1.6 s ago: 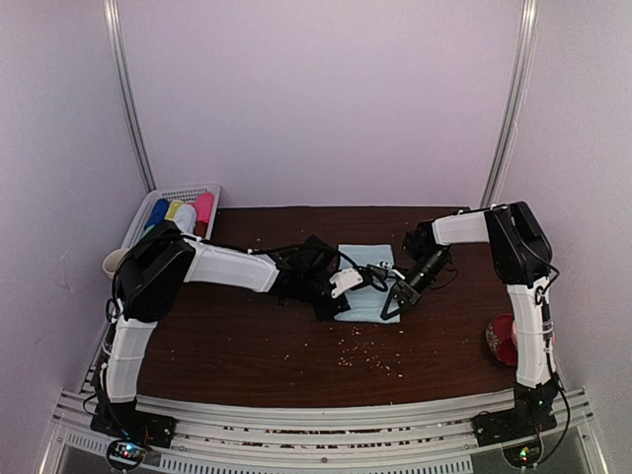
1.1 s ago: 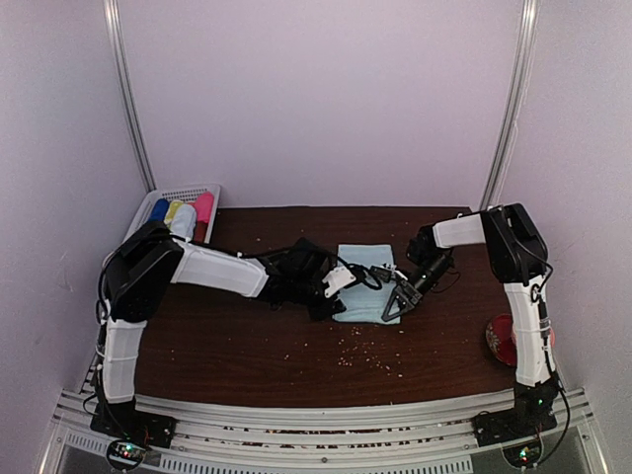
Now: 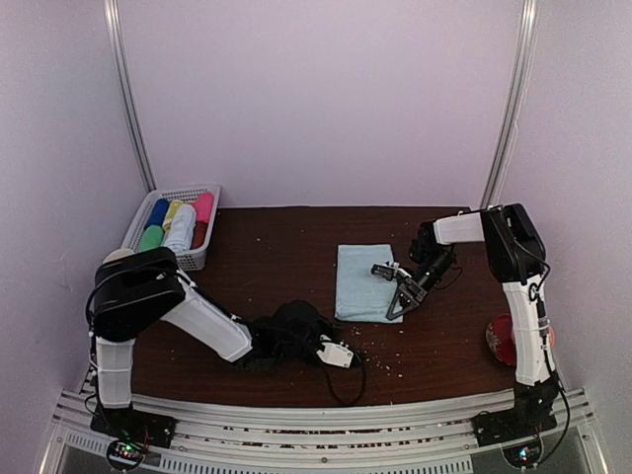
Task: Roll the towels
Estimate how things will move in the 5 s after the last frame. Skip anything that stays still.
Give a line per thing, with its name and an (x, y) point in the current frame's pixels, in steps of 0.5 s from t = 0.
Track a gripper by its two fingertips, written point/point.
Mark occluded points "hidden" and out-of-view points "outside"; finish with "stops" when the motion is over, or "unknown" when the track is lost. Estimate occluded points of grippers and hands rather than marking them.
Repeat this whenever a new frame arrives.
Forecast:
robot's left gripper: (343, 326)/(340, 337) (348, 317)/(345, 328) (352, 310)/(348, 322) (354, 315)/(353, 316) (356, 316)/(356, 317) (355, 316)/(355, 316) (357, 319)/(357, 320) (357, 319)/(357, 319) (357, 319)/(357, 319) (356, 315)/(355, 320) (342, 283)/(341, 306)
robot's right gripper: (390, 318)/(390, 318) (388, 315)/(388, 315) (385, 309)/(385, 309) (386, 307)/(386, 307) (395, 293)/(395, 291) (414, 307)/(411, 294) (409, 335)/(402, 308) (392, 328)/(389, 304) (387, 328)/(385, 311) (383, 320)/(382, 317) (380, 324)/(380, 322)

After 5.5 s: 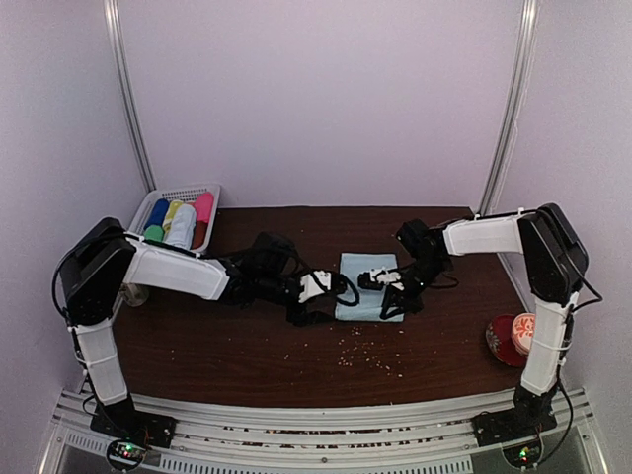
robot's left gripper: (336, 293)/(335, 320) (350, 300)/(349, 320) (356, 310)/(356, 311) (353, 304)/(353, 305) (334, 291)/(335, 300) (354, 326)/(350, 338) (356, 313)/(352, 324) (357, 316)/(356, 316) stops
robot's right gripper: (382, 316)/(382, 314) (389, 324)/(389, 323) (391, 320)/(391, 319) (391, 318)/(391, 318) (391, 318)/(391, 318) (391, 318)/(391, 318) (391, 318)/(391, 318) (391, 318)/(391, 318) (402, 298)/(404, 294) (426, 322)/(420, 288) (404, 347)/(396, 308)

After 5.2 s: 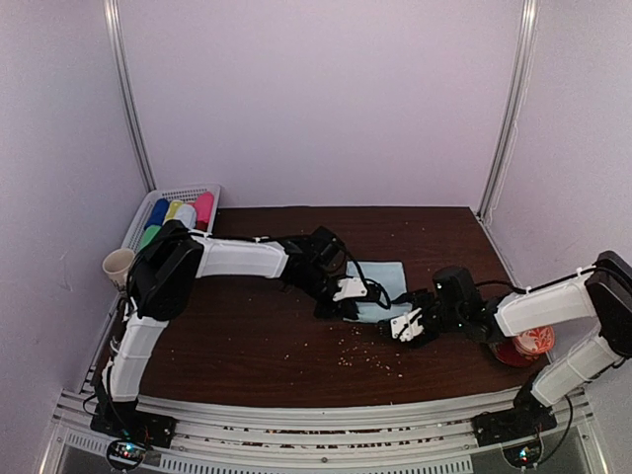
robot's left gripper: (357, 319)/(357, 319) (356, 321)/(356, 322) (355, 319)/(353, 325) (337, 301)/(335, 324) (341, 302)/(339, 325) (349, 310)/(346, 331) (355, 308)/(351, 330) (354, 313)/(349, 337) (357, 311)/(352, 334) (358, 313)/(354, 329) (358, 319)/(358, 322)
robot's right gripper: (393, 334)/(389, 303) (388, 326)/(387, 313) (385, 321)/(384, 316) (382, 320)/(381, 315) (379, 318)/(378, 314) (385, 324)/(384, 322) (389, 326)/(388, 325) stops

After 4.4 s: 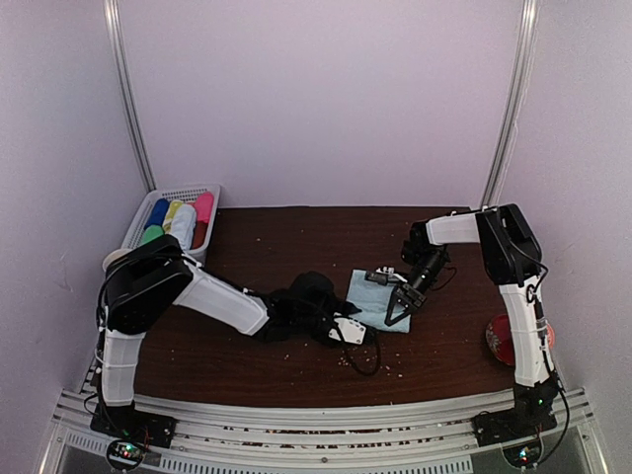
robot's left gripper: (359, 311)/(353, 331) (358, 320)/(357, 322) (361, 320)/(360, 322) (365, 323)/(364, 325) (366, 324)/(366, 326) (366, 324)/(365, 326) (364, 318)/(362, 333) (338, 291)/(338, 317) (331, 293)/(331, 323) (350, 305)/(347, 329) (355, 313)/(352, 333)
robot's right gripper: (389, 325)/(389, 324) (390, 325)/(389, 325) (404, 318)/(401, 310) (431, 329)/(430, 298) (404, 347)/(400, 313) (393, 326)/(392, 309) (391, 323)/(391, 318) (389, 323)/(389, 318) (388, 317)/(387, 313) (385, 320)/(385, 316) (391, 337)/(389, 333)

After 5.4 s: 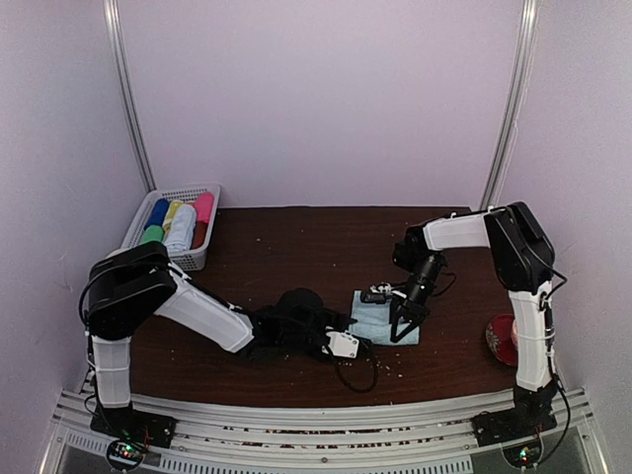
light blue towel: (385, 318) (385, 318) (385, 318) (388, 316) (392, 313) (398, 310) (398, 309) (397, 309) (395, 309) (392, 309) (387, 307)
robot's left gripper: (355, 321)/(351, 345) (367, 321)/(364, 341) (371, 332)/(368, 345) (372, 337)/(372, 338) (376, 335)/(376, 336) (384, 327)/(384, 328) (384, 323)/(384, 325) (384, 323)/(384, 325) (384, 322)/(384, 324) (370, 309)/(371, 330) (346, 289)/(350, 326)
robot's right gripper: (395, 342)/(393, 339) (395, 342)/(393, 339) (395, 342)/(393, 339) (398, 342)/(395, 336) (419, 322)/(415, 288) (441, 329)/(446, 286) (424, 356)/(418, 322) (404, 339)/(403, 313) (403, 325)/(403, 315) (398, 324)/(398, 317) (397, 321)/(397, 315)

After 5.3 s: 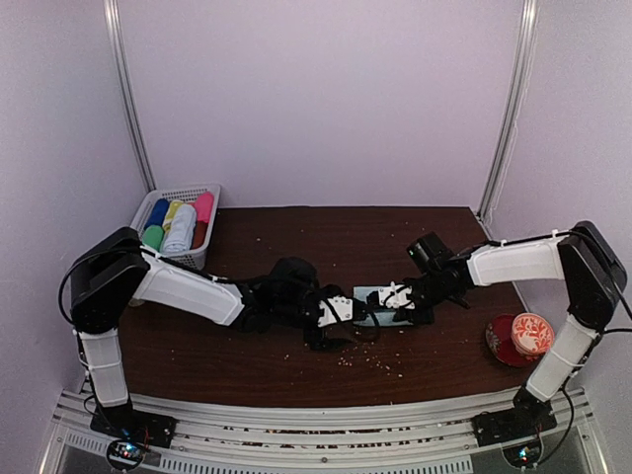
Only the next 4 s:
light blue towel: (384, 306) (381, 303) (380, 304) (382, 307) (387, 309) (399, 307) (402, 306) (398, 307) (395, 308)
robot's left gripper: (352, 305)/(351, 341) (364, 311)/(361, 343) (364, 304)/(361, 334) (366, 312)/(365, 323) (370, 317)/(369, 322) (384, 319)/(384, 323) stops
robot's right gripper: (393, 320)/(392, 315) (386, 316)/(385, 312) (387, 317)/(386, 314) (388, 322)/(387, 319) (396, 326)/(391, 311) (433, 296)/(434, 268) (437, 326)/(434, 295) (406, 330)/(404, 304) (404, 316)/(404, 310)

